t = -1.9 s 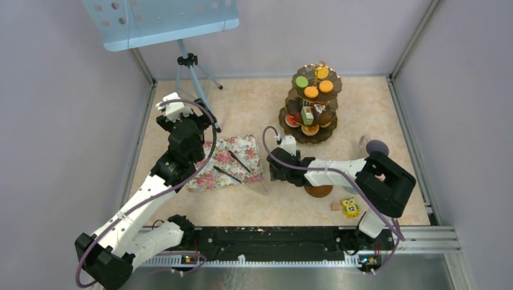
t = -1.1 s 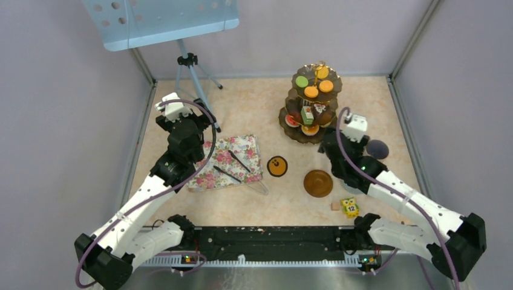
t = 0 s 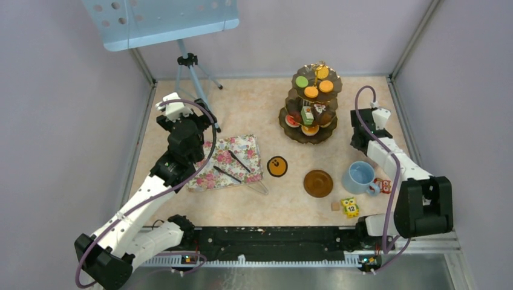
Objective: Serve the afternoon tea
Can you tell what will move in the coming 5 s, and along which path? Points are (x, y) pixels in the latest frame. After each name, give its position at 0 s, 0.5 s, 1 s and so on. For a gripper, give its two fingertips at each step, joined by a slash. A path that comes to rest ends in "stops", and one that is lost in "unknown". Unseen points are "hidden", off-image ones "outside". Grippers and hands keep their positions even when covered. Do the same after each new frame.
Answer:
mauve mug: hidden hidden (375, 131) (320, 146) (274, 158) hidden hidden hidden (272, 159) (276, 162) (277, 161)
robot's left gripper: (180, 114)/(204, 104) (180, 114)/(205, 104) (181, 114)/(206, 104) (181, 114)/(206, 104) (176, 115)/(200, 103) (169, 116)/(192, 102) stops
robot's right gripper: (362, 144)/(369, 147) (369, 145)/(370, 145) (386, 122)/(388, 122) (333, 128)/(334, 128) (272, 150)/(273, 149) (270, 151)/(271, 150) (267, 156)/(268, 155) (273, 154)/(275, 153) (261, 144)/(263, 145) (270, 147)/(271, 147) (272, 147)/(273, 148)

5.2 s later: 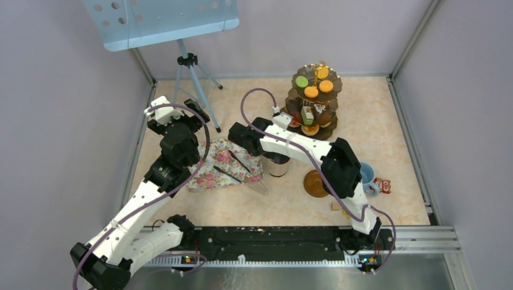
light blue mug: (359, 178) (359, 178) (359, 178) (359, 178) (359, 178) hidden hidden (359, 178) (360, 177) (360, 177) (344, 169)
robot's right gripper: (273, 148)/(274, 149) (269, 144)/(281, 150) (293, 146)/(310, 147) (320, 175)/(324, 176) (313, 175)/(315, 176) (312, 169)/(320, 170) (347, 153)/(365, 168) (353, 156)/(362, 176) (362, 156)/(362, 172) (361, 163)/(361, 165) (341, 153)/(343, 153)

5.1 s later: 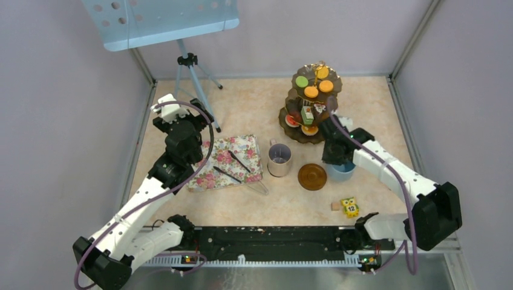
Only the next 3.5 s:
light blue mug: (340, 167) (317, 171) stops
robot's left gripper: (177, 115)/(200, 103) (177, 115)/(201, 103) (177, 115)/(201, 103) (177, 116)/(201, 104) (177, 116)/(201, 104) (177, 116)/(201, 104) (182, 104)/(207, 97) (161, 71)/(192, 74)
robot's right gripper: (329, 161)/(331, 161) (306, 167)/(308, 167) (304, 168)/(305, 168) (303, 171)/(305, 171) (302, 171)/(304, 171) (299, 167)/(311, 167) (330, 116)/(356, 116) (401, 93)/(430, 92)

